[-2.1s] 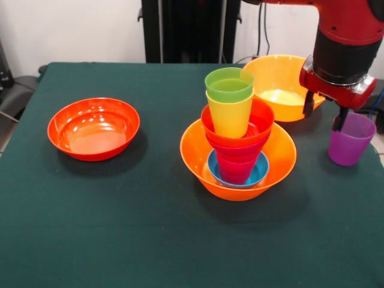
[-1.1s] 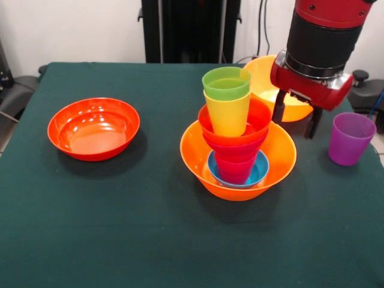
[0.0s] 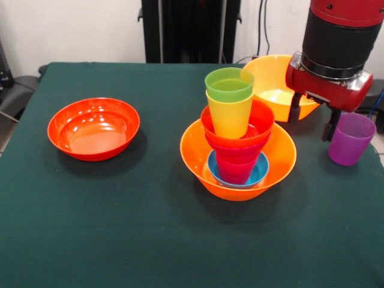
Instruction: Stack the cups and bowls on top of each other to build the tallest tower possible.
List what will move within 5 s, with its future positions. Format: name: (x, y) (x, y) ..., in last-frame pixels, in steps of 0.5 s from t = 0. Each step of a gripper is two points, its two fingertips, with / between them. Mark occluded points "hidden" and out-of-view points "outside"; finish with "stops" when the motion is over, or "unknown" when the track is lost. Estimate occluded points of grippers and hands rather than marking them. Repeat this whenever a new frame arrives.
gripper: (321, 140)/(296, 129) (336, 137)/(311, 126) (354, 134)/(328, 124) (374, 127)/(347, 117) outside/(368, 108) outside/(374, 104) outside/(360, 110) (368, 134)/(344, 126) (358, 143)/(335, 134) (355, 143)/(333, 134) (345, 142)/(323, 133)

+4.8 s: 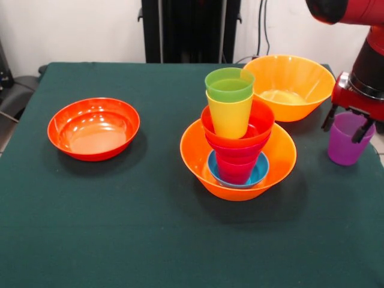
gripper: (351, 143)/(329, 134) (340, 141)/(318, 132) (346, 142)/(323, 133) (352, 142)/(328, 134) (361, 139)/(337, 131) (371, 134)/(347, 127) (365, 133)/(342, 127) (357, 133)/(334, 128) (352, 137)/(329, 131) (352, 141)/(329, 135) (349, 140)/(326, 134)

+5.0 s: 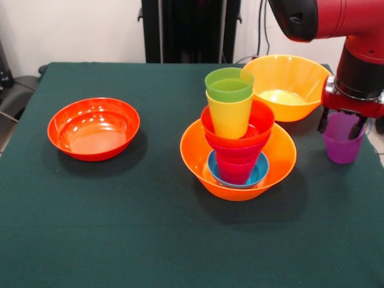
purple plastic cup: (344, 137) (349, 138) (353, 139) (353, 139) (352, 138) (353, 139) (355, 142) (362, 137) (376, 119) (381, 78) (372, 39)
gripper: (349, 140)/(326, 135) (348, 137)/(325, 132) (345, 133)/(323, 127) (344, 134)/(322, 128) (342, 136)/(320, 130) (335, 135)/(335, 135) (338, 135)/(338, 135) (345, 130)/(345, 130) (366, 113)/(366, 113) outside (363, 17)/(363, 17)

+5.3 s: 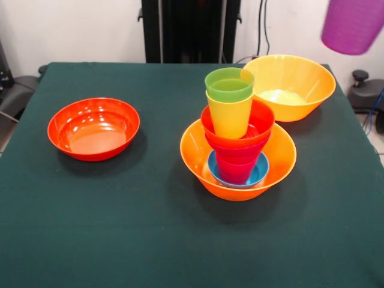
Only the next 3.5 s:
purple plastic cup: (358, 17) (321, 8) (283, 0) (266, 0) (255, 0) (251, 0) (251, 0) (244, 5)

